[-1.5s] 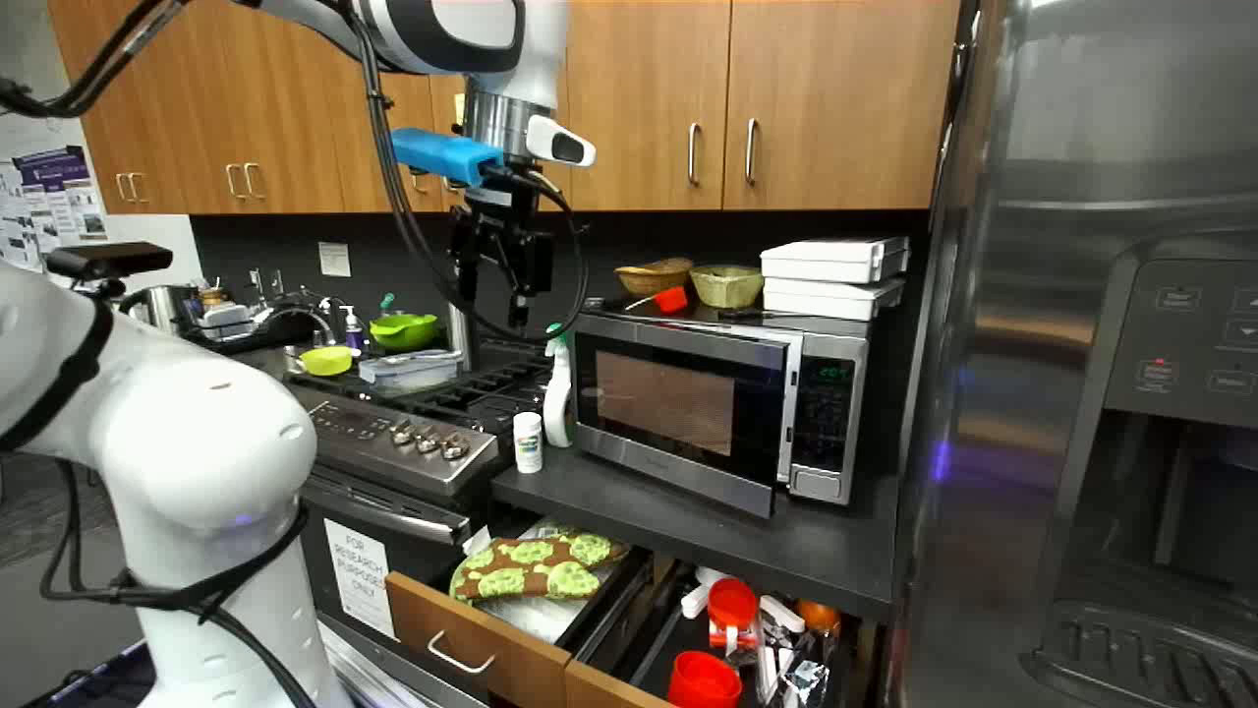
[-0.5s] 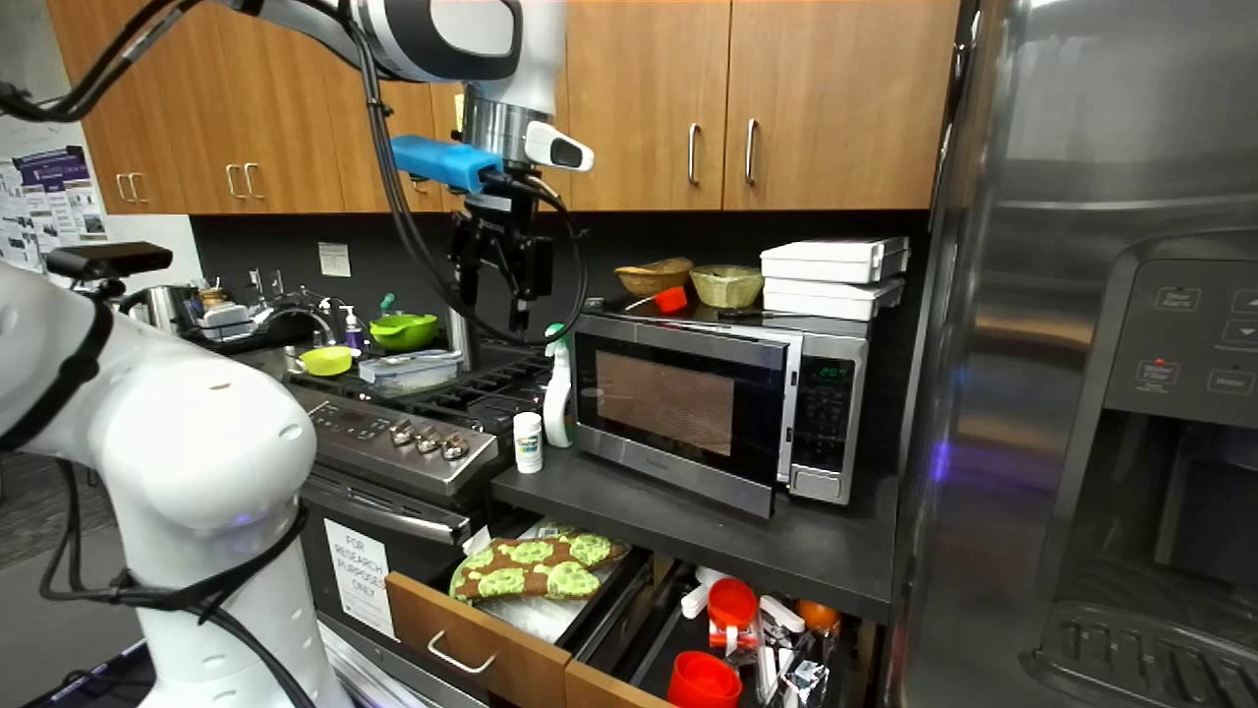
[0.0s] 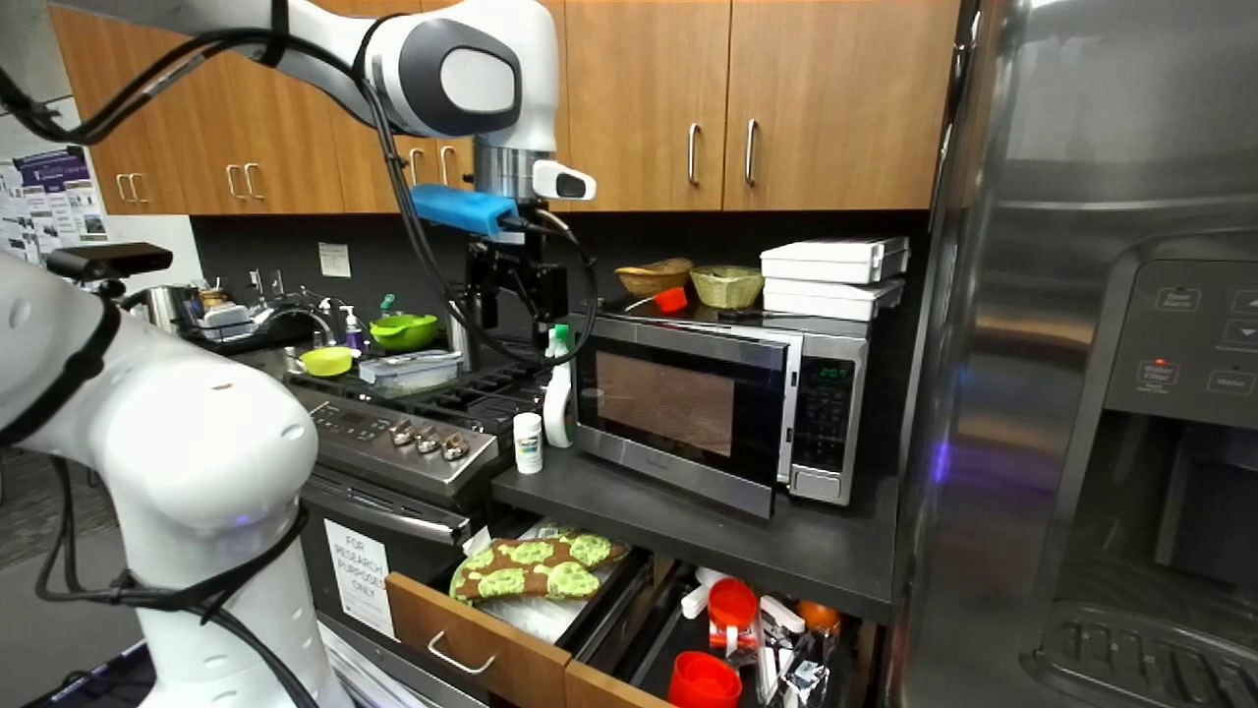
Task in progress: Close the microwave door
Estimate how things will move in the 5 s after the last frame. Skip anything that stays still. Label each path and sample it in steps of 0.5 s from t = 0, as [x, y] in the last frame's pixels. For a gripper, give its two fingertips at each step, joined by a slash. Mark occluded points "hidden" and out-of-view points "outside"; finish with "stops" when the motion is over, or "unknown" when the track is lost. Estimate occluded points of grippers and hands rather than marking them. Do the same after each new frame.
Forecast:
gripper: [540, 348]/[492, 329] [571, 378]/[526, 361] [594, 408]/[550, 391] [614, 418]/[572, 401] [629, 423]/[587, 408] [639, 425]/[599, 410] [652, 418]/[616, 403] stops

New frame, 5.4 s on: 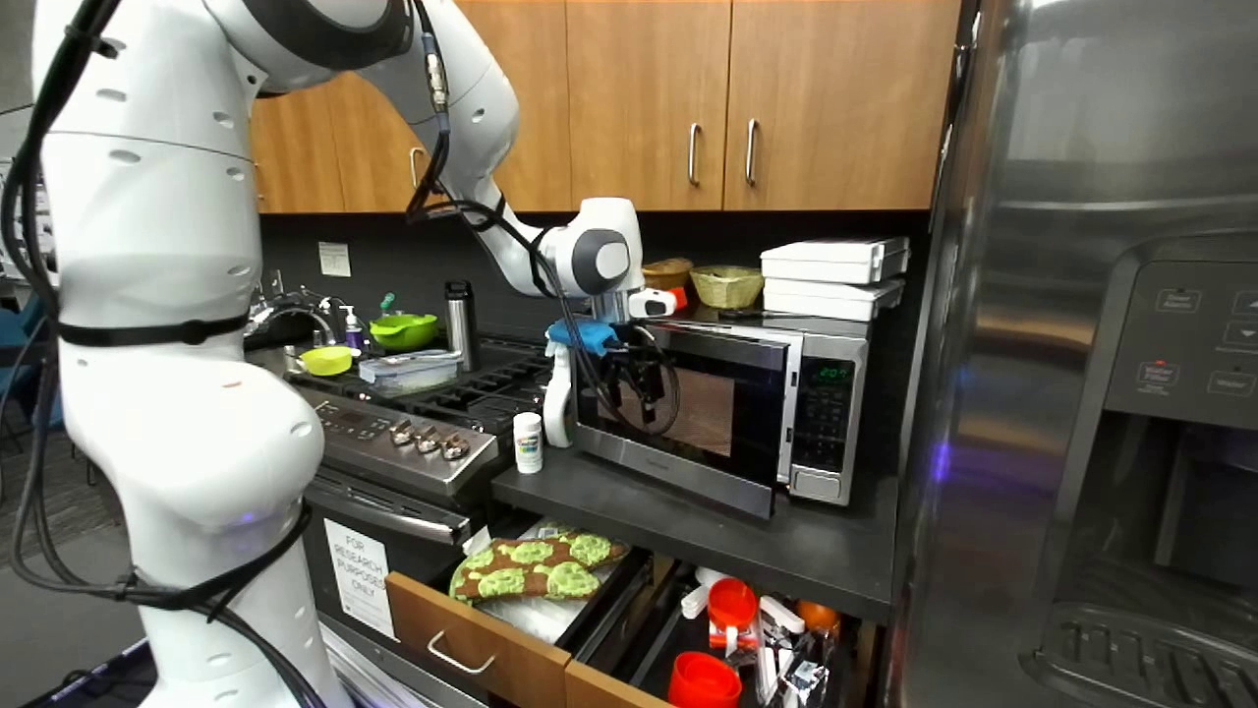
gripper: [649, 421]/[618, 408] [649, 421]/[618, 408] [661, 423]/[630, 410] [702, 429]/[669, 417] [738, 430]/[704, 420] [742, 432]/[707, 422] [735, 431]/[700, 425] [743, 429]/[707, 426] [758, 432]/[723, 430] [762, 431]/[727, 430] [747, 425]/[716, 423]

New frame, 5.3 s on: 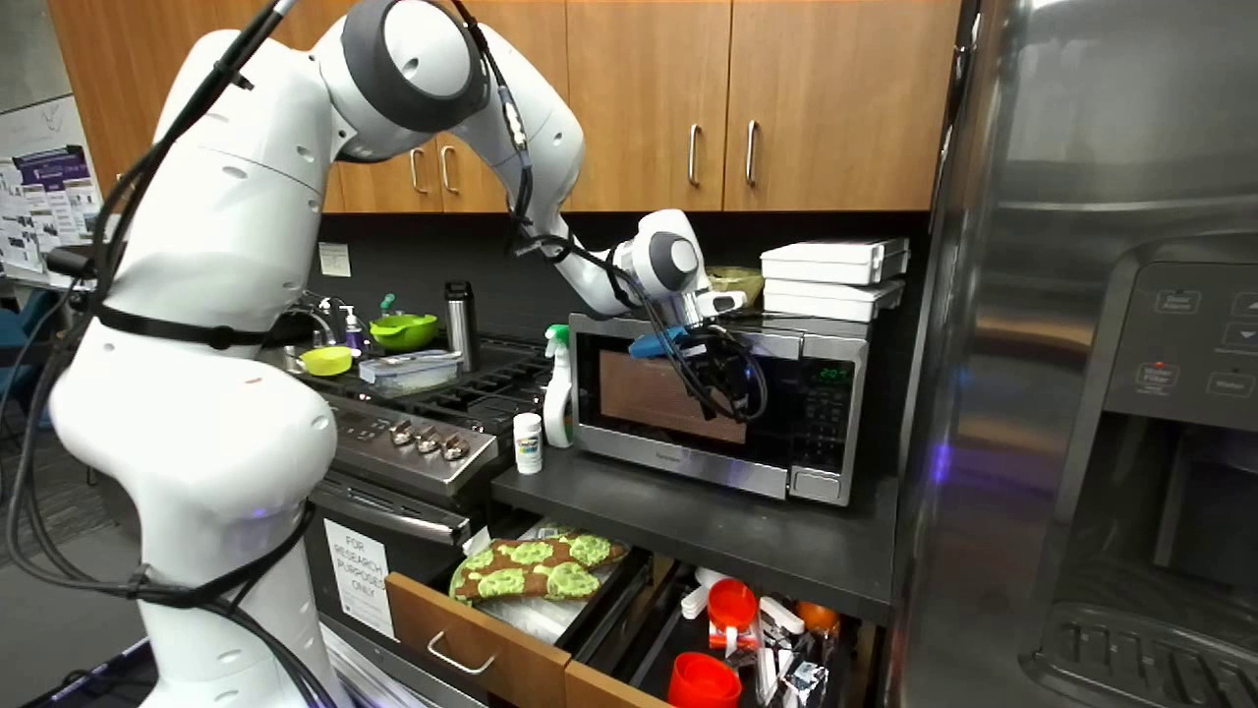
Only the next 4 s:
gripper: [742, 420]/[713, 417] [744, 425]/[715, 424] [750, 426]/[722, 424] [755, 411]/[725, 409] [744, 406]/[713, 405] [739, 406]/[708, 405] [731, 404]/[701, 402] [713, 394]/[684, 390] [694, 408]/[667, 402]

